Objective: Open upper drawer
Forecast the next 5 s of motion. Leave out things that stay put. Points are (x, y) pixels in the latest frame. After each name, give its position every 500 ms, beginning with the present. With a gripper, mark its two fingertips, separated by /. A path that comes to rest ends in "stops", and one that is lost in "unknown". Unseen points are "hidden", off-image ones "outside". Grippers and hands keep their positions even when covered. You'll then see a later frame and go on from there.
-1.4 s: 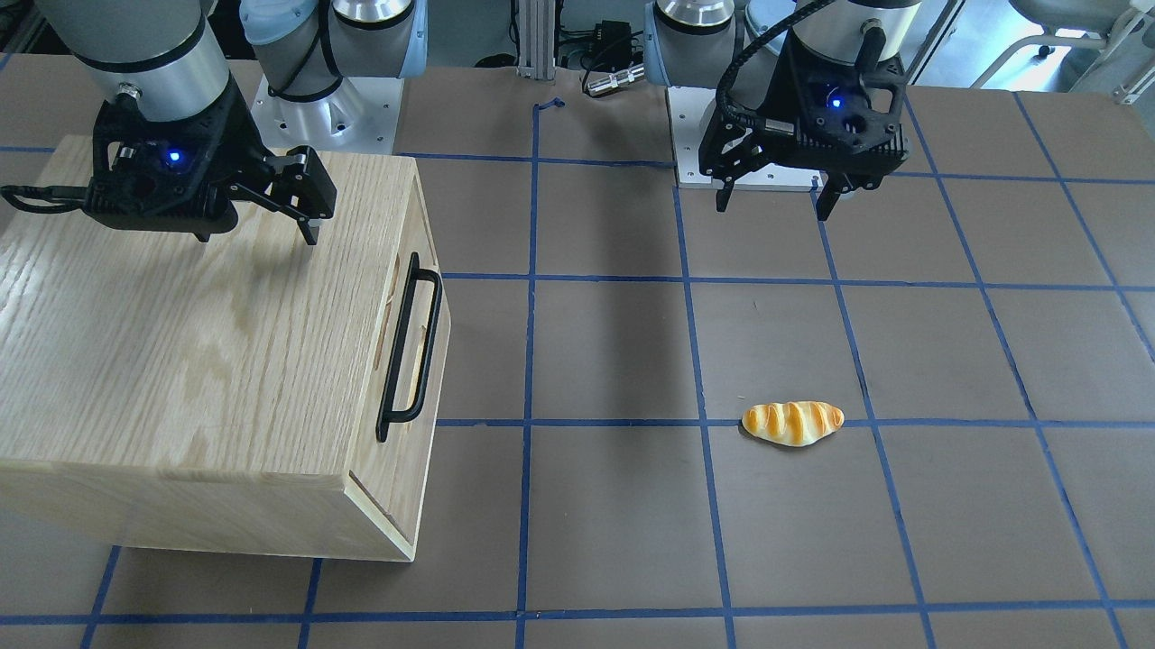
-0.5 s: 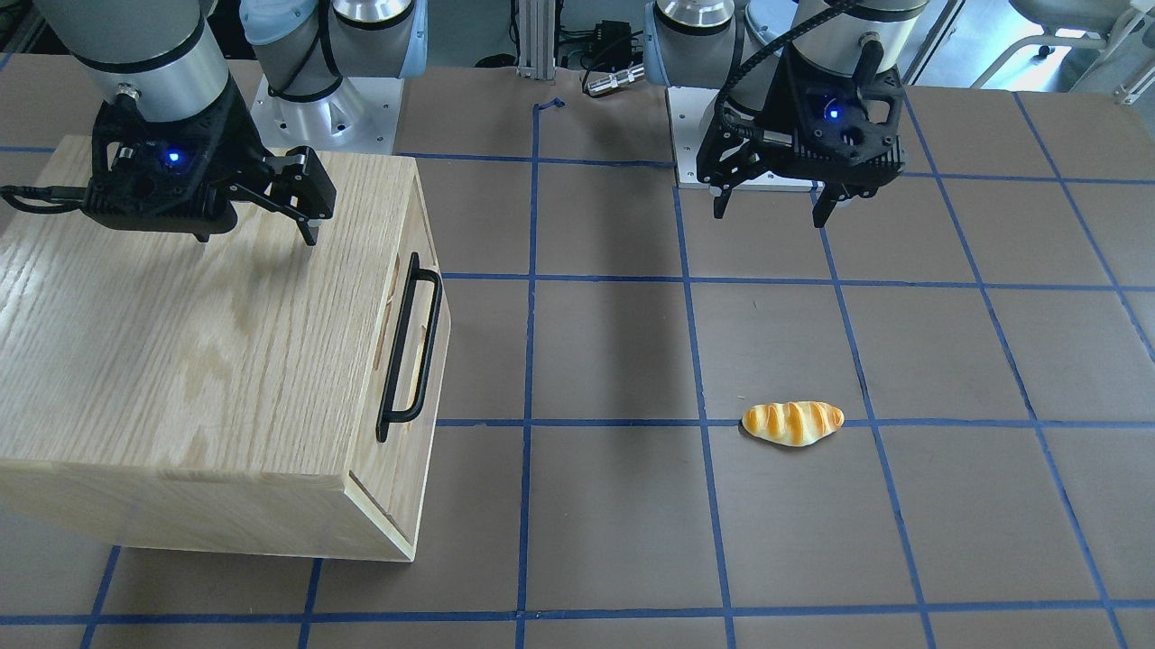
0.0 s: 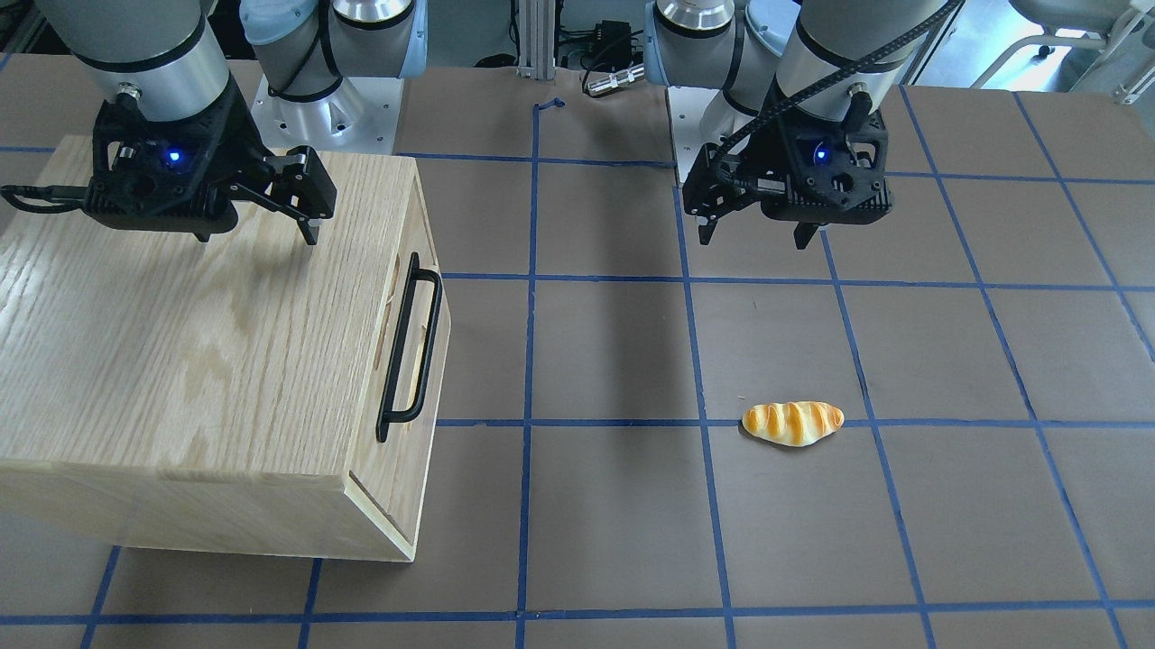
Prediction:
robot's left gripper: (796, 240)/(708, 237) (798, 239)/(710, 236) (765, 256)/(679, 249) (638, 314)/(564, 303) (551, 339)/(476, 330) (520, 357)/(443, 347) (504, 352)/(427, 340) (500, 349)/(423, 337) (496, 356)/(419, 343) stops

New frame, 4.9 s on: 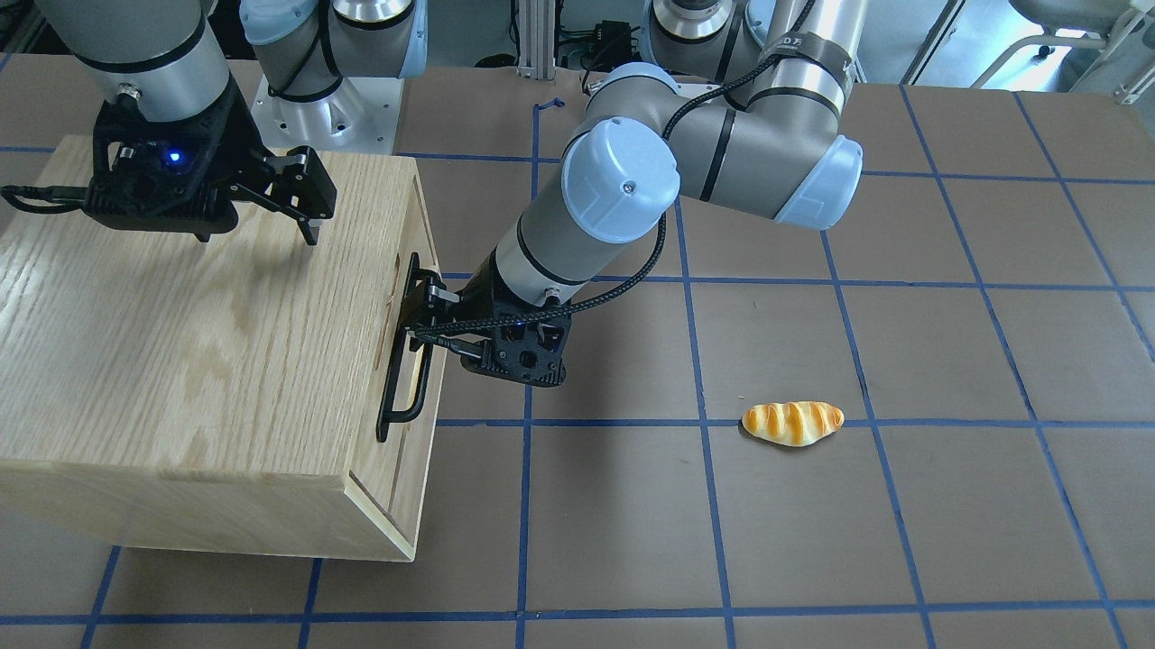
wooden drawer with black handle: (274, 357) (304, 357) (334, 357) (364, 357) (391, 357) (414, 357) (435, 357) (454, 357) (473, 357) stops
robot's left gripper: (493, 362)/(417, 347) (513, 374)/(436, 355) (547, 382)/(469, 364) (595, 386)/(517, 369) (623, 385)/(547, 370) (645, 388)/(569, 375) (661, 388)/(586, 377) (685, 386)/(612, 378) (696, 377)/(622, 370) (712, 343)/(636, 337) (800, 270)/(715, 266)

